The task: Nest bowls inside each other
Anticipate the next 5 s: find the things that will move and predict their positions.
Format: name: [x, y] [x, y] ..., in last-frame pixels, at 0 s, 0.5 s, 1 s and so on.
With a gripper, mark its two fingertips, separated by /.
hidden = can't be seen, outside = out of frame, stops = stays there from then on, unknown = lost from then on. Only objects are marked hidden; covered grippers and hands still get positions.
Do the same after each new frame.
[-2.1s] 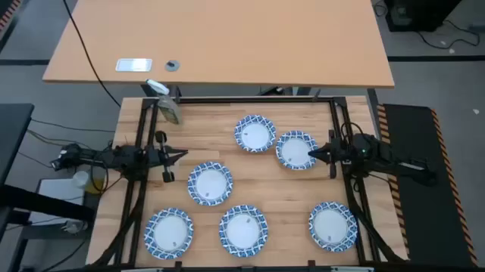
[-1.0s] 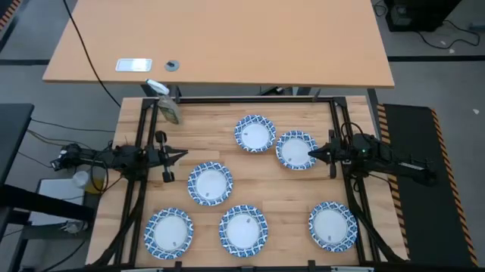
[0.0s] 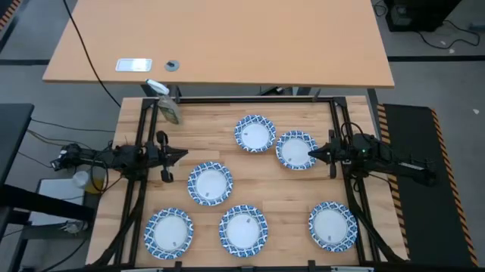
robot's left gripper: [188, 152]/[188, 153] [183, 146]/[183, 148] [186, 149]/[186, 150] [191, 150]/[191, 151] [200, 145]/[201, 148] [203, 156]/[204, 162] [195, 157]/[199, 164] [195, 161]/[199, 168] [198, 165]/[201, 171] stops
robot's right gripper: [308, 154]/[308, 154] [310, 137]/[310, 137] [332, 126]/[332, 126] [333, 117]/[333, 117] [294, 116]/[294, 116] [272, 144]/[272, 143] [255, 157]/[256, 150] [246, 168]/[248, 160] [245, 168]/[247, 160] [245, 168]/[246, 160] [242, 177]/[242, 169]

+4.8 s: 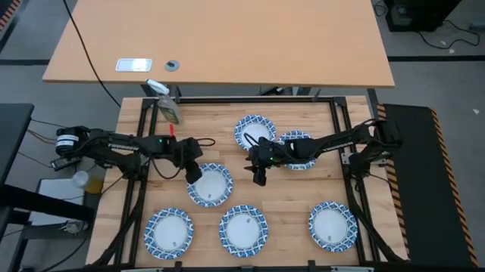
blue patterned paper bowl: [209, 185] [208, 186] [214, 183] [215, 181] [219, 178] [230, 162] [239, 150] [249, 137] [255, 129] stops
robot's left gripper: [199, 167]/[201, 171] [200, 168]/[201, 170] [204, 166]/[205, 167] [205, 164]/[206, 166] [211, 160]/[211, 161] [224, 143]/[224, 145] [241, 124]/[242, 126] [249, 113]/[250, 115] [247, 114]/[249, 117] [248, 107]/[251, 116] [260, 137]/[258, 148]
robot's right gripper: [245, 169]/[246, 161] [234, 187]/[232, 178] [238, 187]/[233, 180] [236, 187]/[230, 181] [237, 182]/[233, 176] [247, 168]/[244, 161] [263, 149]/[262, 141] [270, 138]/[270, 130] [271, 142]/[271, 134] [275, 140]/[275, 132] [290, 145]/[293, 137]

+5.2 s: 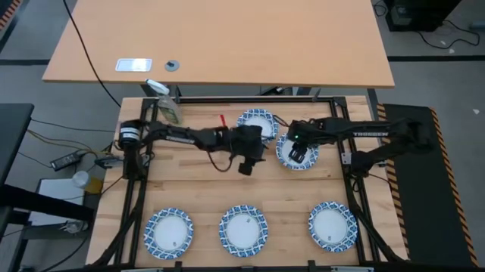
robot's left gripper: [268, 148]/[265, 158] [277, 156]/[275, 166] [281, 154]/[278, 163] [281, 154]/[277, 161] [282, 154]/[279, 160] [281, 151]/[279, 157] [281, 152]/[278, 157] [280, 153]/[279, 156] [279, 153]/[279, 154] [279, 150]/[279, 152] [285, 148]/[284, 149]
robot's right gripper: [295, 145]/[299, 139] [305, 141]/[310, 136] [310, 136]/[316, 131] [310, 134]/[316, 130] [307, 137]/[312, 134] [306, 138]/[311, 135] [321, 132]/[327, 128] [316, 136]/[321, 132] [313, 137]/[319, 133] [315, 134]/[320, 130] [320, 129]/[326, 125]

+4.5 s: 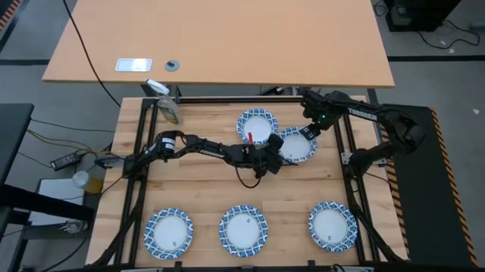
robot's left gripper: [279, 150]/[279, 152] [285, 148]/[284, 149] [286, 144]/[285, 146] [281, 136]/[281, 138] [269, 156]/[268, 158] [271, 157]/[270, 158] [274, 151]/[269, 157] [278, 154]/[272, 160] [277, 144]/[271, 150] stops
robot's right gripper: [315, 134]/[320, 130] [320, 129]/[326, 125] [320, 126]/[326, 122] [319, 124]/[325, 120] [305, 137]/[310, 133] [306, 135]/[314, 131] [305, 141]/[313, 136] stops

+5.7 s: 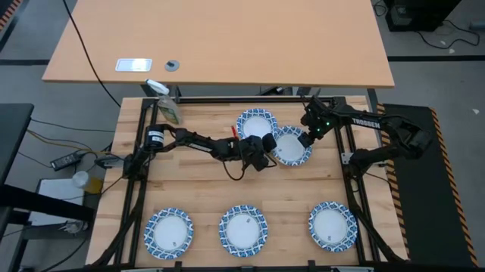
blue patterned paper bowl: [291, 146] [289, 149] [289, 147] [276, 135] [262, 123] stops
robot's left gripper: [275, 145]/[271, 148] [276, 148]/[272, 152] [277, 144]/[273, 148] [268, 137]/[264, 142] [249, 116]/[247, 123] [243, 113]/[241, 121] [239, 115]/[237, 122] [240, 116]/[235, 127] [241, 124]/[237, 134] [258, 143]/[256, 150] [249, 181]/[246, 187]
robot's right gripper: [302, 143]/[308, 139] [300, 144]/[305, 141] [300, 141]/[305, 138] [289, 131]/[294, 127] [267, 117]/[272, 113] [266, 117]/[271, 114] [269, 117]/[274, 114] [270, 120]/[276, 116] [276, 116]/[281, 110] [283, 129]/[288, 123] [281, 166]/[284, 158]

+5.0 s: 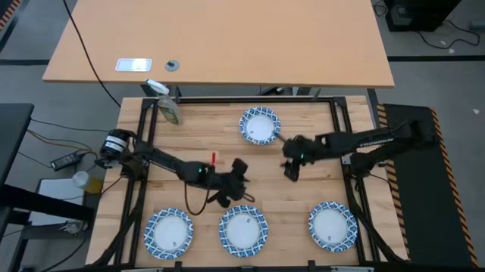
blue patterned paper bowl: [243, 230] [243, 230] [243, 230] [243, 230] [243, 232] [245, 226] [249, 203] [252, 167] [256, 132] [259, 122] [259, 125]
robot's left gripper: [249, 181]/[246, 187] [229, 191]/[226, 198] [223, 200]/[220, 207] [224, 206]/[221, 213] [225, 214]/[221, 220] [228, 212]/[224, 218] [235, 187]/[232, 193] [239, 154]/[237, 161] [239, 122]/[239, 129] [236, 110]/[237, 117] [236, 110]/[237, 116]
robot's right gripper: [281, 166]/[284, 158] [267, 202]/[267, 193] [274, 219]/[272, 209] [269, 229]/[266, 220] [266, 233]/[263, 224] [264, 227]/[261, 217] [265, 203]/[263, 194] [264, 165]/[264, 156] [269, 134]/[272, 125] [277, 118]/[281, 111] [284, 120]/[288, 113]

